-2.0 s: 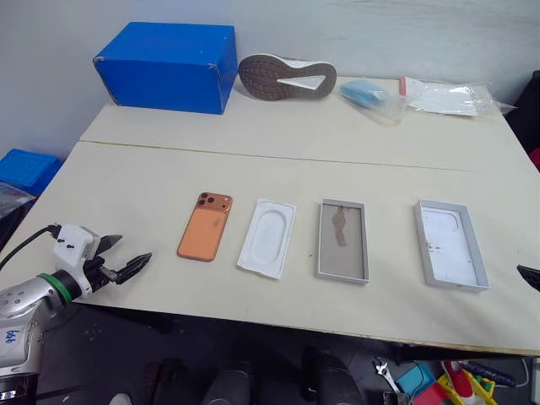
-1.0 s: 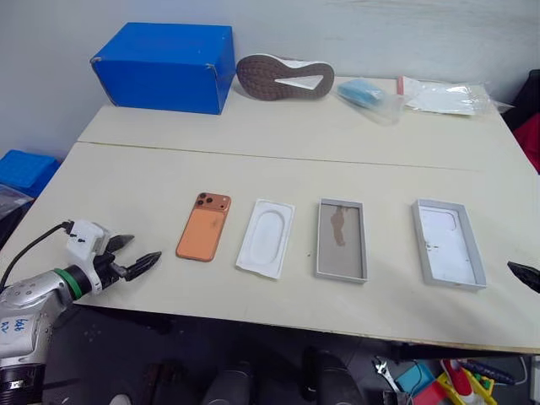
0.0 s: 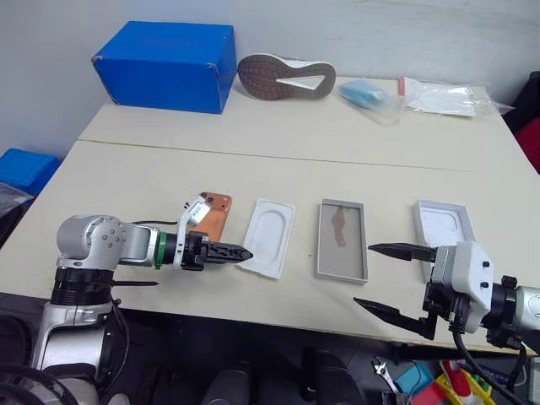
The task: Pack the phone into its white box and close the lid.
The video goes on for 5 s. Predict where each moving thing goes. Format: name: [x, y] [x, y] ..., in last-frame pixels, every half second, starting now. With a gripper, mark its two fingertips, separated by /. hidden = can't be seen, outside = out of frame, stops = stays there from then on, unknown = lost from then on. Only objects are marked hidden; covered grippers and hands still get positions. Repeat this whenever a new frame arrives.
white moulded insert tray: [267, 238] [272, 239] [280, 240] [283, 240] [283, 241] [283, 241] [286, 233] [257, 219] [244, 213] [264, 222] [295, 219]
white box base with grey interior: [343, 241] [343, 241] [343, 241] [343, 241] [343, 241] [343, 241] [343, 241] [340, 241] [335, 242] [334, 249] [334, 260]
left gripper: [253, 256]/[243, 255] [261, 260]/[253, 259] [266, 261]/[260, 261] [269, 259]/[263, 261] [267, 258]/[259, 259] [285, 258]/[275, 259] [279, 258]/[277, 259] [246, 247]/[244, 248] [228, 245]/[225, 246] [245, 253]/[243, 253] [275, 250]/[273, 251]
right gripper: [353, 298]/[367, 247] [351, 297]/[368, 248] [350, 299]/[366, 250] [350, 300]/[367, 251] [348, 294]/[367, 245] [345, 294]/[364, 246] [346, 295]/[364, 249] [340, 295]/[354, 251] [330, 290]/[335, 263] [327, 291]/[329, 286] [325, 309]/[327, 296]

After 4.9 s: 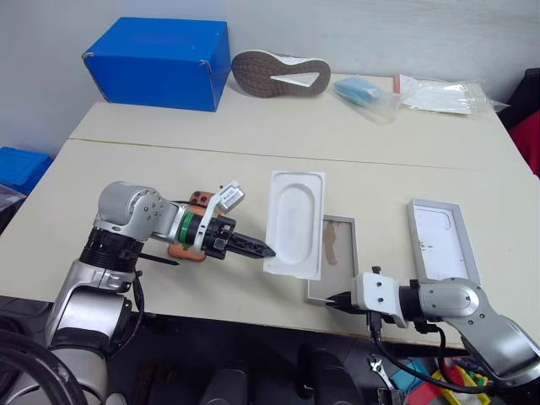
white moulded insert tray: [295, 224] [294, 198] [315, 187] [325, 242] [335, 251] [337, 255] [336, 256] stops
left gripper: [275, 255]/[273, 256] [275, 230]/[273, 231] [292, 219]/[289, 220] [305, 266]/[303, 267] [319, 274]/[316, 275] [324, 279]/[321, 279] [324, 279]/[320, 279] [338, 267]/[317, 270] [332, 259]/[313, 262] [329, 252]/[312, 256] [315, 253]/[309, 253]
right gripper: [325, 304]/[327, 299] [323, 329]/[327, 285] [365, 312]/[376, 262] [395, 299]/[413, 251] [392, 297]/[413, 251] [391, 296]/[413, 250] [388, 297]/[410, 251] [382, 300]/[403, 253] [380, 298]/[400, 251] stops

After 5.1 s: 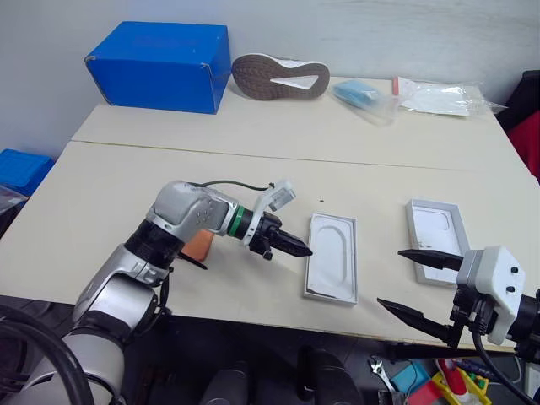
orange phone: [197, 226] [197, 226] [197, 226] [197, 226] [197, 226] [197, 226] [204, 229] [222, 232] [223, 225] [223, 218] [239, 217]
left gripper: [313, 253]/[309, 253] [318, 266]/[317, 262] [319, 259]/[318, 255] [291, 193]/[285, 181] [197, 226]/[188, 218] [183, 226]/[174, 227] [200, 233]/[188, 234] [219, 238]/[208, 239] [223, 240]/[215, 241] [228, 241]/[221, 243] [246, 247]/[241, 249]
right gripper: [376, 299]/[397, 252] [373, 302]/[393, 256] [372, 300]/[393, 255] [353, 281]/[369, 237] [293, 255]/[300, 226] [246, 251]/[246, 246] [234, 254]/[235, 250] [235, 249]/[237, 246] [248, 241]/[249, 236] [261, 233]/[262, 226] [298, 242]/[303, 221]

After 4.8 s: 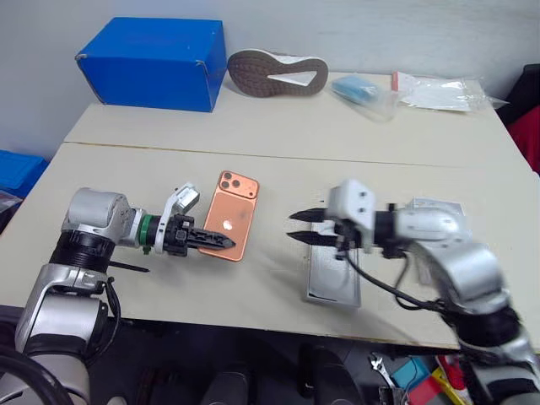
orange phone: [229, 215] [257, 219] [285, 224] [309, 237] [329, 243] [345, 248] [342, 252] [341, 256] [340, 256] [338, 255] [335, 254]
left gripper: [236, 245]/[231, 246] [265, 252]/[259, 254] [294, 259]/[288, 261] [318, 275]/[311, 276] [340, 275]/[333, 276] [357, 276]/[350, 277] [353, 279]/[346, 280] [361, 278]/[342, 277] [366, 278]/[340, 275] [369, 278]/[340, 275] [367, 284]/[338, 278]
right gripper: [286, 234]/[289, 217] [322, 258]/[331, 229] [359, 282]/[374, 241] [381, 295]/[401, 248] [383, 298]/[405, 252] [385, 300]/[408, 256] [385, 300]/[408, 256] [385, 299]/[409, 255] [384, 298]/[407, 254] [380, 297]/[404, 253] [376, 297]/[401, 253]

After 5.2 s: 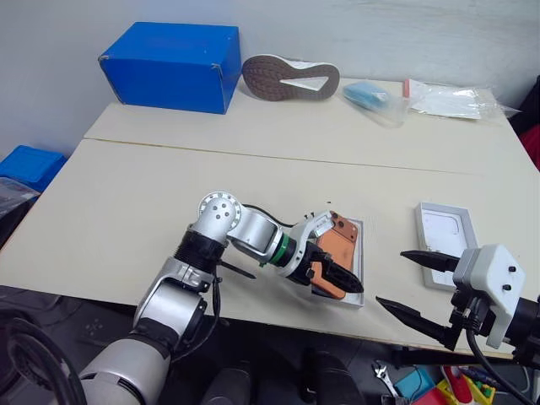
orange phone: [334, 254] [351, 260] [354, 261] [354, 261] [354, 261] [352, 260] [348, 258] [347, 259] [342, 257] stops
left gripper: [364, 291]/[337, 281] [367, 288]/[342, 282] [352, 276]/[332, 271] [333, 258]/[322, 253] [315, 240]/[313, 235] [320, 234]/[318, 230] [322, 231]/[321, 228] [320, 233]/[318, 230] [306, 244]/[303, 240] [290, 242]/[287, 233] [279, 236]/[277, 215]
right gripper: [375, 297]/[400, 254] [375, 293]/[401, 249] [379, 288]/[399, 254] [384, 283]/[395, 264] [390, 277]/[391, 273] [381, 280]/[383, 277] [374, 282]/[376, 279] [366, 281]/[368, 278] [358, 261]/[360, 257] [376, 247]/[380, 247] [386, 239]/[395, 245]

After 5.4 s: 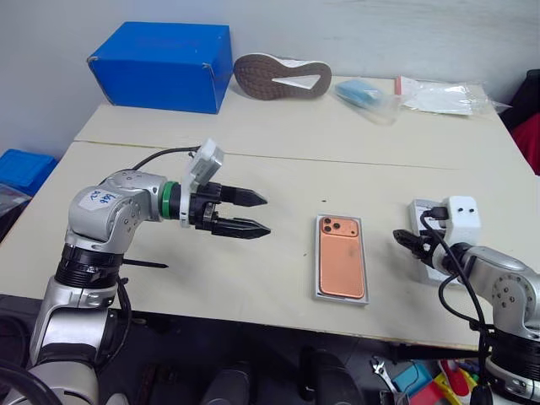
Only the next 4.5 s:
white box lid with phone picture: [443, 244] [377, 213] [293, 212] [293, 235] [305, 247] [310, 246] [333, 251] [329, 256] [331, 256] [344, 258]
left gripper: [271, 231]/[268, 202] [259, 248]/[258, 216] [246, 265]/[247, 230] [246, 265]/[247, 231] [261, 269]/[262, 235] [277, 270]/[279, 237] [304, 262]/[305, 242] [305, 251]/[304, 248] [299, 256]/[298, 252] [315, 254]/[313, 251]
right gripper: [393, 232]/[408, 244] [349, 203]/[357, 212] [283, 196]/[289, 205] [284, 221]/[292, 230] [300, 230]/[306, 240] [316, 228]/[321, 240] [338, 241]/[346, 254] [369, 277]/[373, 281] [347, 317]/[348, 312] [343, 322]/[344, 319]

